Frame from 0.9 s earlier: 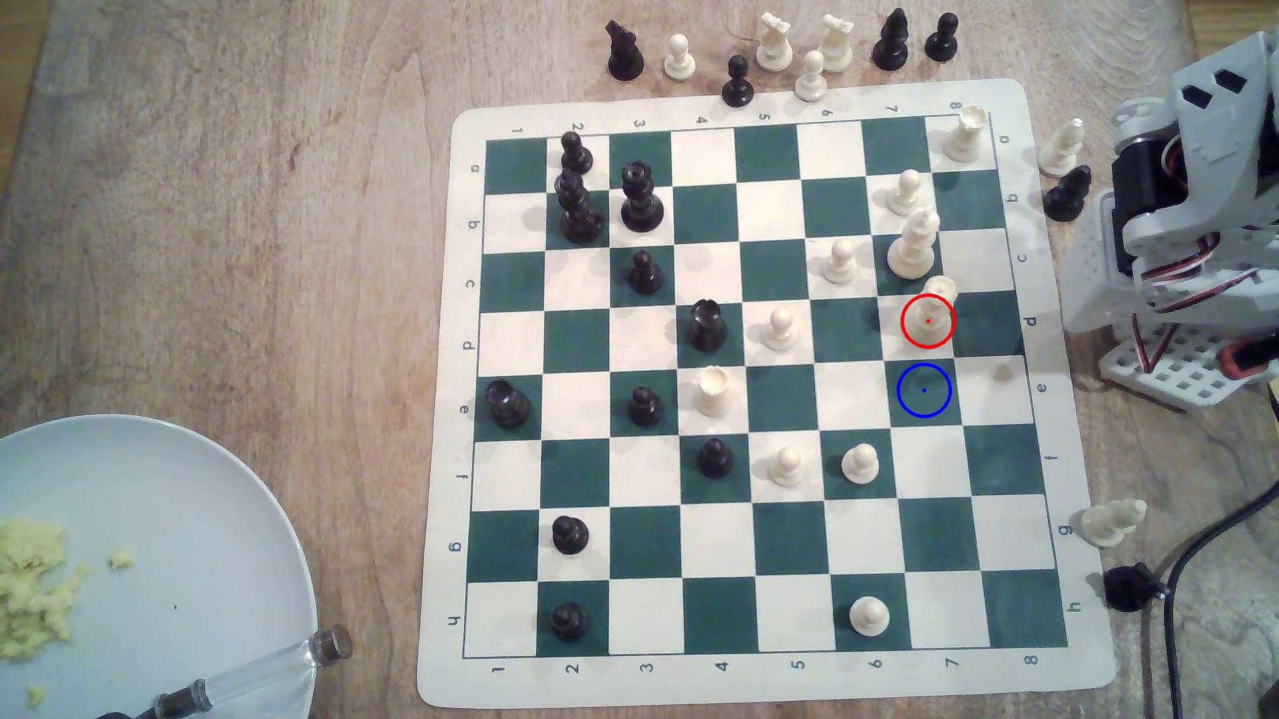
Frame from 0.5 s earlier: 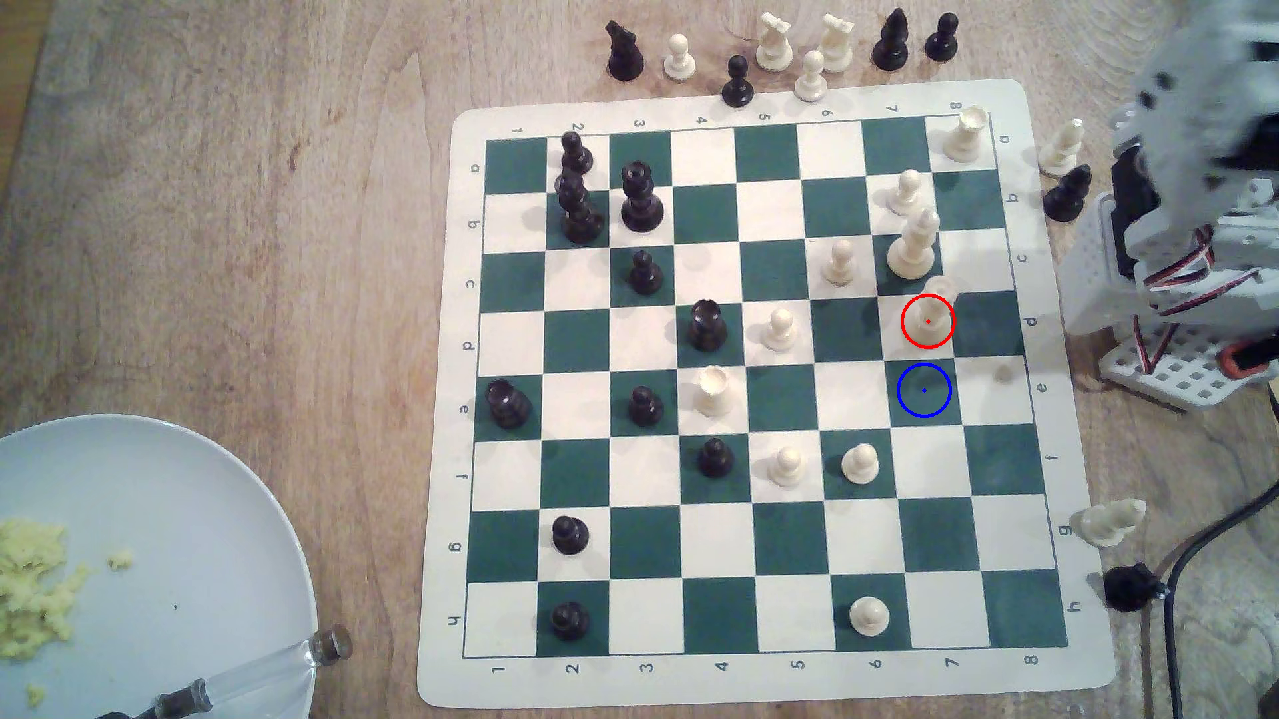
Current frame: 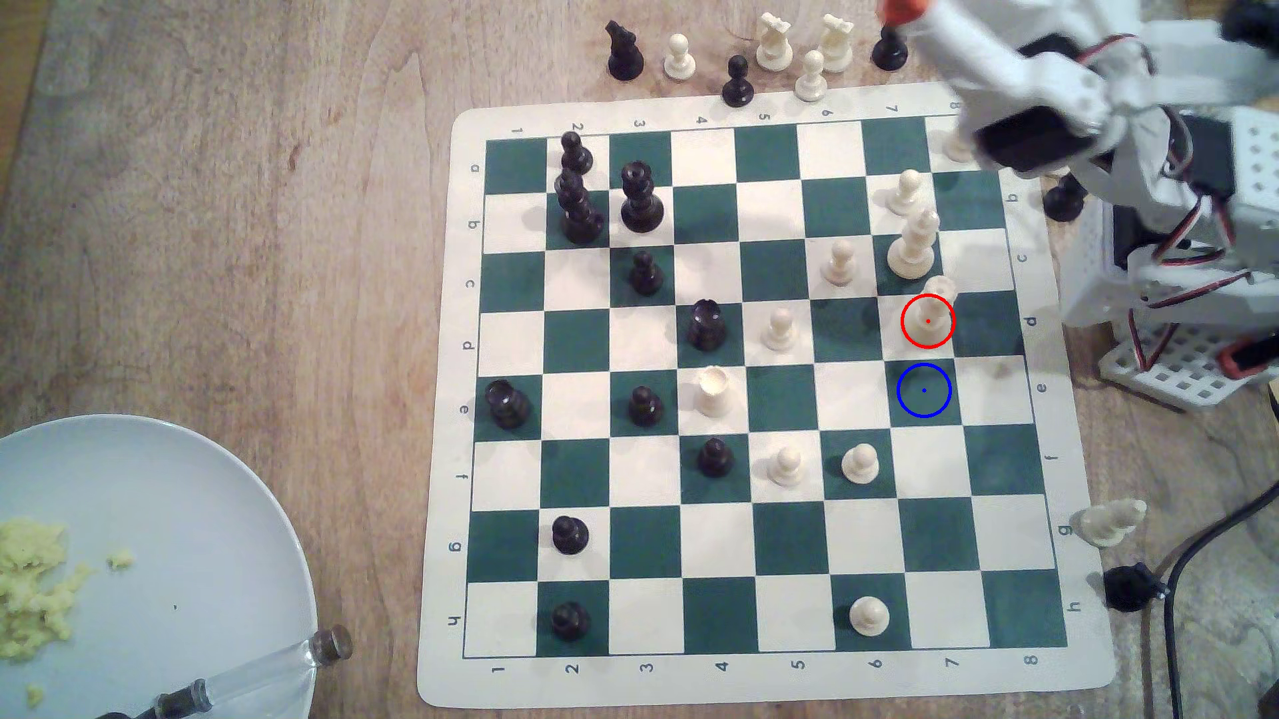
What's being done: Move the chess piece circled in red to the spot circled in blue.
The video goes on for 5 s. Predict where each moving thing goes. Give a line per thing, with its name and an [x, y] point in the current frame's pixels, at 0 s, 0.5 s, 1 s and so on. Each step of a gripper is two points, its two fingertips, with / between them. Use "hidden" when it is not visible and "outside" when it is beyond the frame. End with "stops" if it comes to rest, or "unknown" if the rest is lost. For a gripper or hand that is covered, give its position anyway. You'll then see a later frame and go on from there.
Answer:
gripper: outside [816, 82]/[814, 99] [896, 182]/[896, 200] [959, 241]/[960, 280] [957, 268]/[960, 307] [946, 285]/[949, 326] [933, 289]/[937, 330] [928, 291]/[931, 326] [928, 292]/[931, 325] [932, 292]/[934, 311] [935, 283]/[937, 302]

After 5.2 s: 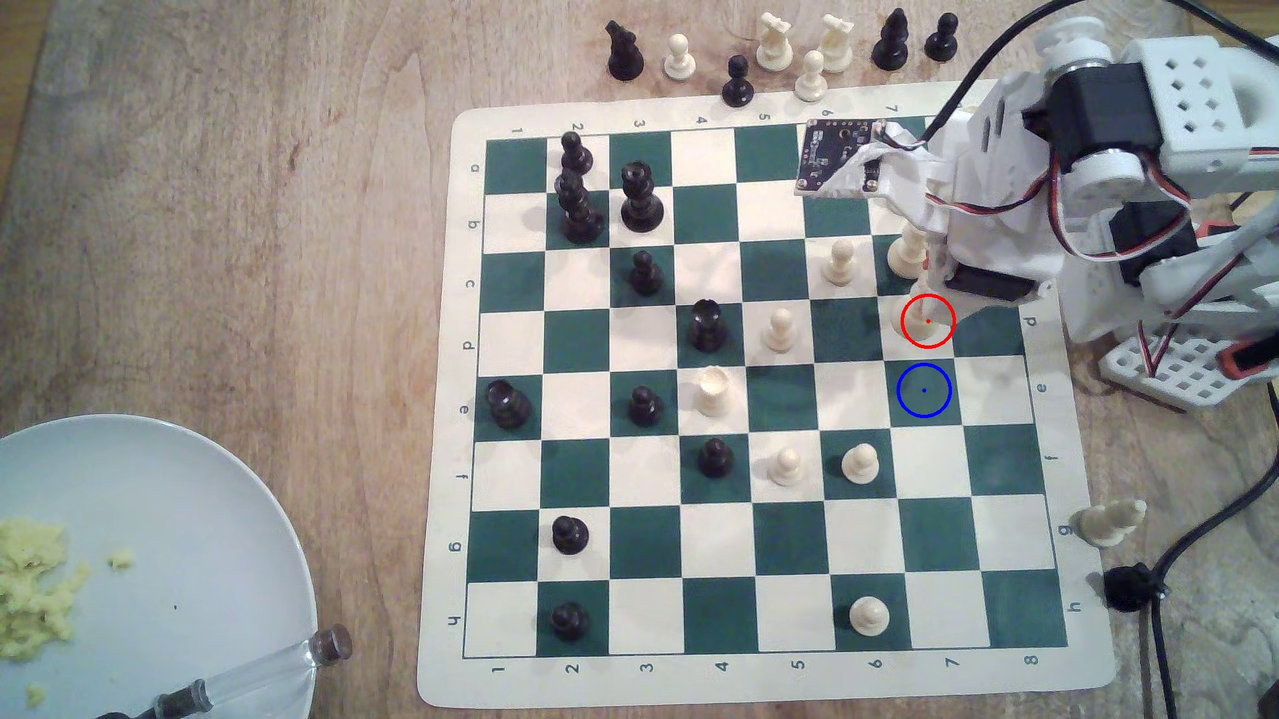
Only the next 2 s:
white chess queen: [929, 308] [921, 383] stops
gripper: [926, 283]/[929, 303] [915, 363]/[922, 382] [926, 368]/[933, 387] stops

